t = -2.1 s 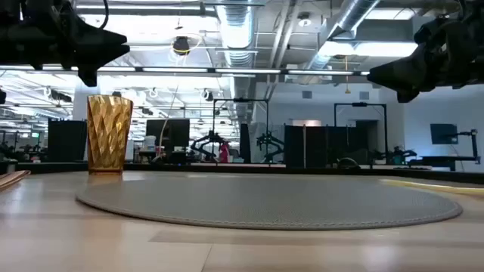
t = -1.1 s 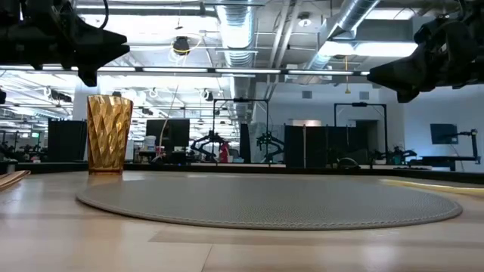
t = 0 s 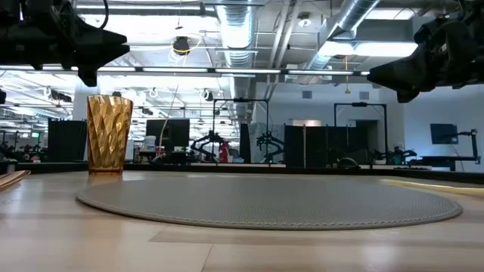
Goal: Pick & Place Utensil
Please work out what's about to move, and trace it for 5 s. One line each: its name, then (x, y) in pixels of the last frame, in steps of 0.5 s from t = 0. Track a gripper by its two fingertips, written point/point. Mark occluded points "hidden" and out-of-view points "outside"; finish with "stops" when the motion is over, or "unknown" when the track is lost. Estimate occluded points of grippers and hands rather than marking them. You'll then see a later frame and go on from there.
robot's left gripper: (129, 48)/(126, 41) (129, 48)/(126, 41) (129, 48)/(126, 41) (129, 45)/(126, 37) (127, 40)/(124, 31) (131, 16)/(127, 8) (169, 0)/outside (153, 41)/(150, 35) (147, 58)/(141, 46) (147, 59)/(141, 48) (148, 47)/(142, 37)

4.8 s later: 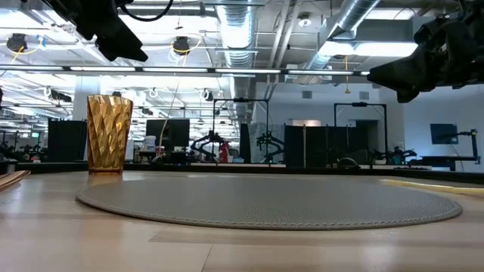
pink bowl: hidden hidden hidden hidden hidden hidden hidden (22, 79) (122, 13) (170, 61) (218, 109)
robot's left gripper: (147, 58)/(141, 47) (141, 33)/(132, 20) (98, 48)/(82, 31) (121, 50)/(108, 37) (21, 92)/(0, 80) outside outside outside (159, 23)/(159, 22) (232, 91)/(232, 91) (238, 137)/(238, 137)
robot's right gripper: (369, 73)/(367, 76) (369, 72)/(367, 76) (368, 60)/(366, 65) outside (317, 21)/(312, 35) (311, 27)/(308, 39) (311, 28)/(308, 39) (311, 27)/(307, 38) (310, 23)/(306, 35) (308, 28)/(305, 38) (308, 37)/(306, 46)

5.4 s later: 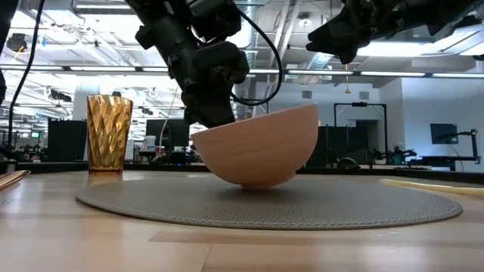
robot's left gripper: (235, 141)/(236, 139) (230, 142)/(232, 138) (232, 125)/(235, 120) (234, 68)/(236, 60) (183, 62)/(184, 52) (147, 104)/(147, 97) (125, 132)/(123, 127) (123, 131)/(120, 127) (134, 129)/(132, 126) (117, 146)/(115, 145) (40, 112)/(31, 99)
robot's right gripper: (308, 38)/(306, 47) (308, 38)/(306, 46) (308, 39)/(306, 47) (308, 38)/(306, 47) (308, 38)/(306, 47) (308, 39)/(306, 48) (308, 29)/(305, 41) (312, 25)/(306, 42) (335, 46)/(335, 62) (398, 98)/(408, 103) (363, 98)/(371, 102)

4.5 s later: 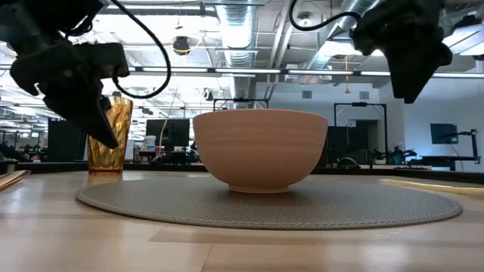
green-handled wooden utensil: (6, 181) (6, 181) (6, 181) (6, 181) (6, 181) (6, 181) (6, 182) (14, 141) (103, 48) (219, 19) (212, 62)
robot's left gripper: (117, 146)/(115, 145) (40, 112)/(31, 99) outside outside outside outside outside outside (147, 18)/(147, 18) (230, 26)/(231, 25) (220, 82)/(221, 82)
robot's right gripper: (398, 98)/(408, 103) (363, 98)/(371, 102) (343, 93)/(349, 96) (335, 91)/(338, 91) (328, 91)/(330, 90) stops

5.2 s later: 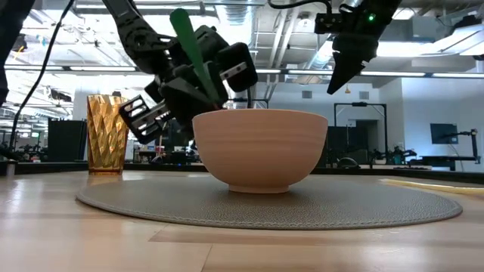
green-handled wooden utensil: (207, 79) (253, 118) (258, 118) stops
robot's left gripper: (214, 106)/(216, 105) (214, 115)/(225, 108) (241, 39)/(245, 26) outside (217, 3)/outside (220, 10)/(219, 6) (231, 5)/(231, 3) outside stops
robot's right gripper: (329, 94)/(330, 92) (328, 93)/(330, 92) (325, 92)/(327, 90) (322, 89)/(326, 89) (416, 81)/(427, 89) outside outside outside outside outside outside

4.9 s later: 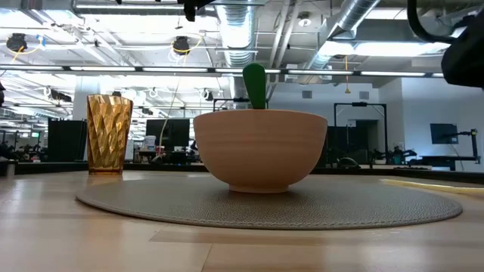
green-handled wooden utensil: (259, 118) (259, 118) (259, 118) (259, 118) (259, 118) (259, 118) (261, 117) (269, 115) (250, 117) stops
red-handled wooden utensil: hidden hidden hidden hidden (424, 49) (352, 50) (366, 82) (330, 110) (315, 117) stops
thin yellow wrapper: (437, 187) (437, 187) (430, 187) (420, 187) stops
robot's left gripper: outside outside outside outside outside outside outside outside (230, 2)/outside (197, 18)/(198, 16) (174, 20)/(177, 14)
robot's right gripper: outside outside outside outside (349, 45)/(349, 46) (325, 64)/(325, 64) (346, 82)/(347, 83) (314, 84)/(321, 94) (293, 58)/(296, 69) outside/(331, 5) (339, 30)/(338, 35)

